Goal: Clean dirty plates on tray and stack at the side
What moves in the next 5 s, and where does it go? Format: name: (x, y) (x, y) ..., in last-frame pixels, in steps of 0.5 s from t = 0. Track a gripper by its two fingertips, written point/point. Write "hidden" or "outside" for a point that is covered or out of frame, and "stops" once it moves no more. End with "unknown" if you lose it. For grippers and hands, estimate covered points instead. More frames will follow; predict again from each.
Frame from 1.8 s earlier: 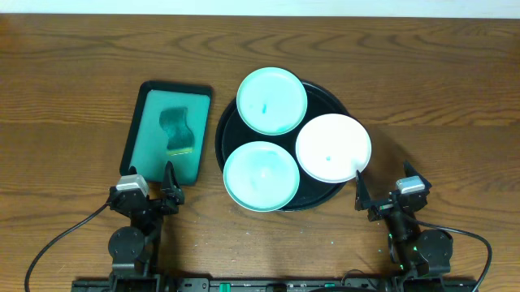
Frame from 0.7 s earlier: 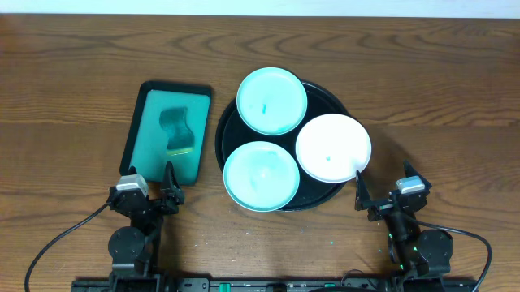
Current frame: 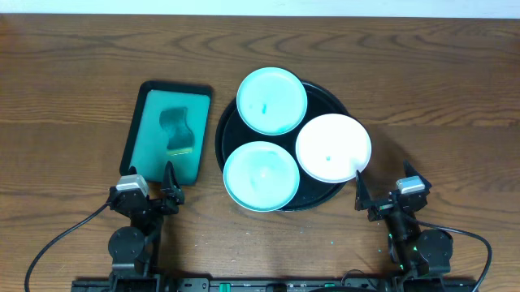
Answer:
green and yellow sponge: (177, 131) (177, 131) (177, 131) (177, 131) (177, 131) (177, 131) (177, 131) (177, 131) (176, 137) (172, 143) (210, 138)
mint green plate: (261, 176) (261, 176) (261, 176) (261, 176) (260, 176) (260, 177) (259, 177) (270, 167) stops
rectangular basin of green water: (167, 132) (167, 132) (167, 132) (167, 132) (167, 132) (167, 132) (167, 132) (167, 132) (163, 137) (159, 143) (159, 144)
robot's left gripper: (132, 171)/(166, 166) (132, 171)/(166, 166) (130, 165)/(164, 162) (136, 156)/(171, 152) (156, 147)/(188, 139) (149, 157)/(182, 148) (146, 156)/(178, 148) (159, 142)/(184, 133) (173, 134)/(182, 131) (171, 146)/(173, 145) (210, 135)/(212, 135)
robot's right gripper: (359, 171)/(402, 162) (359, 171)/(403, 161) (354, 173)/(393, 163) (359, 150)/(401, 145) (330, 136)/(356, 136) (291, 187)/(309, 188) (295, 180)/(295, 180) (307, 160)/(307, 160) (306, 160)/(306, 160) (308, 160)/(308, 160) (309, 163)/(309, 163)

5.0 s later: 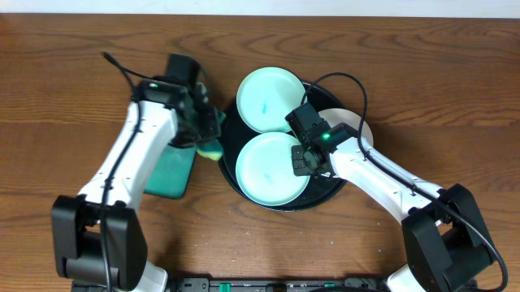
green and yellow sponge: (210, 138) (252, 153) (271, 169) (252, 166) (248, 166) (257, 170) (249, 170) (275, 175) (266, 182) (247, 176) (285, 171)
mint green plate: (272, 169) (271, 168) (270, 170) (250, 167) (242, 168) (252, 175) (271, 171) (277, 171) stops
white plate: (336, 143) (336, 143) (338, 139) (338, 138) (338, 138) (338, 138) (340, 135) (340, 131) (341, 132) (342, 140) (343, 135)
robot's left gripper: (210, 135)/(212, 135) (262, 144)/(264, 144) (276, 169)/(277, 168) (240, 163)/(242, 163) (249, 163)/(251, 163) (262, 167)/(264, 167) (250, 165)/(253, 165) (285, 172)/(288, 172) (271, 181)/(274, 181) (244, 172)/(247, 172) (294, 170)/(296, 169)
robot's right gripper: (309, 163)/(309, 163) (306, 163)/(306, 163) (306, 164)/(306, 164) (306, 166)/(306, 166) (280, 170)/(298, 171) (286, 178)/(286, 178) (311, 167)/(311, 167) stops

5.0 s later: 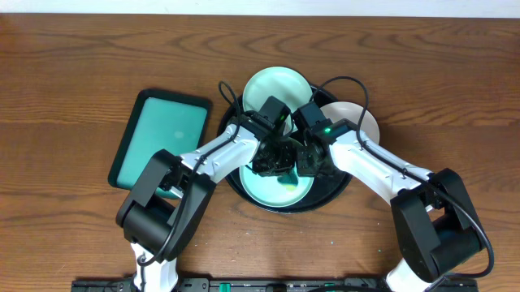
green and yellow sponge: (285, 171) (288, 187) (266, 175) (267, 168) (284, 176) (255, 169) (194, 150) (169, 163) (170, 171) stops
mint green plate: (276, 172) (278, 173) (276, 171) (276, 171) (278, 172) (279, 173) (278, 172) (274, 154) (270, 145) (269, 144) (265, 142)
robot's left gripper: (294, 170)/(296, 169) (299, 188)/(301, 187) (254, 170)/(257, 169) (273, 153)/(275, 152) (300, 179)/(302, 178) (255, 171)/(258, 170) (177, 139)/(179, 138) (154, 158)/(169, 150) (117, 151)/(150, 134) (115, 161)/(149, 143) (124, 159)/(156, 142)
robot's right gripper: (313, 169)/(313, 169) (314, 169)/(314, 169) (314, 169)/(314, 169) (313, 170)/(313, 170) (316, 170)/(316, 170) (316, 170)/(316, 170) (315, 169)/(315, 169) (307, 158)/(307, 158) (240, 83)/(240, 83) (303, 133)/(314, 134) (294, 161)/(308, 165)

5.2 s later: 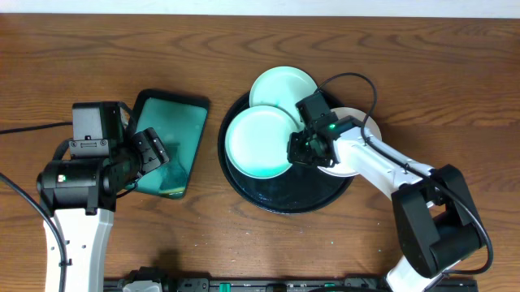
mint green plate: (262, 142) (262, 143) (240, 131) (173, 104) (166, 103) (159, 102) (190, 101) (279, 99) (368, 98) (440, 122) (436, 144)
robot's left gripper: (125, 161)/(157, 144) (124, 171)/(157, 153) (119, 177)/(154, 160) stops
robot's right gripper: (292, 157)/(296, 158) (294, 153)/(296, 153) (280, 128)/(280, 128) (211, 89)/(211, 89) (194, 84)/(194, 84) (182, 80)/(182, 80) (183, 80)/(183, 80) (215, 86)/(215, 86) (338, 82)/(338, 82) (471, 145)/(471, 145) (454, 157)/(465, 169)

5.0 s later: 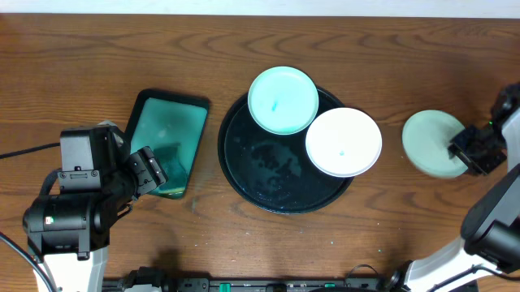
green and yellow sponge: (170, 170) (170, 170) (170, 170) (170, 170) (170, 170) (170, 171) (174, 173) (194, 176) stops
rectangular basin of green water: (159, 144) (159, 144) (159, 144) (159, 144) (159, 144) (159, 144) (162, 145) (175, 150) (179, 152) stops
robot's left gripper: (120, 177)/(154, 160) (120, 177)/(154, 160) (120, 177)/(154, 160) (120, 177)/(154, 160) (120, 168)/(154, 152) (169, 166)/(189, 162) (190, 160)/(196, 159) (216, 160)/(217, 160) (212, 163)/(233, 164) (169, 151)/(205, 149) (167, 153)/(203, 151)
robot's right gripper: (454, 157)/(465, 169) (260, 117)/(271, 114) (181, 162)/(195, 153) (196, 162)/(205, 159) (271, 95)/(292, 94) (336, 120)/(358, 122) (334, 121)/(357, 123) (334, 121)/(356, 123) (352, 130)/(379, 134) (377, 134)/(394, 137) (377, 148)/(377, 148)

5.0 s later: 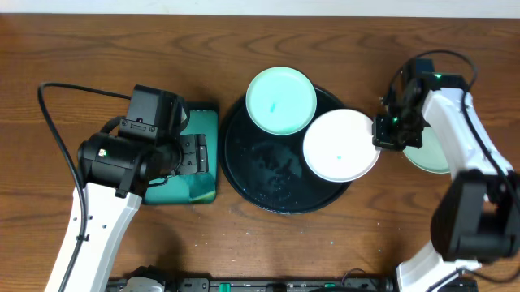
green and yellow sponge: (197, 177) (197, 177) (197, 177) (197, 177) (197, 177) (196, 179) (193, 183) (189, 184) (181, 172) (182, 155) (223, 149)
white plate: (341, 145) (317, 159) (293, 174) (293, 174) (293, 174) (293, 174) (293, 174) (293, 174) (293, 174) (293, 174) (288, 174)
robot's left gripper: (167, 153)/(203, 151) (135, 164)/(173, 153) (159, 165)/(184, 155) (185, 175)/(196, 169) (177, 172)/(193, 165) (191, 179)/(201, 174) (178, 173)/(194, 167) (181, 185)/(194, 181) (179, 177)/(183, 176) (176, 146)/(181, 144) (214, 137)/(218, 136)
robot's right gripper: (377, 148)/(377, 148) (329, 173)/(329, 173) (333, 160)/(340, 160) (332, 161)/(339, 162) (332, 161)/(339, 162) (332, 162)/(339, 162) (332, 161)/(340, 162) (332, 162)/(340, 162) (338, 158)/(347, 159) (324, 158)/(335, 158) (321, 169)/(321, 169)

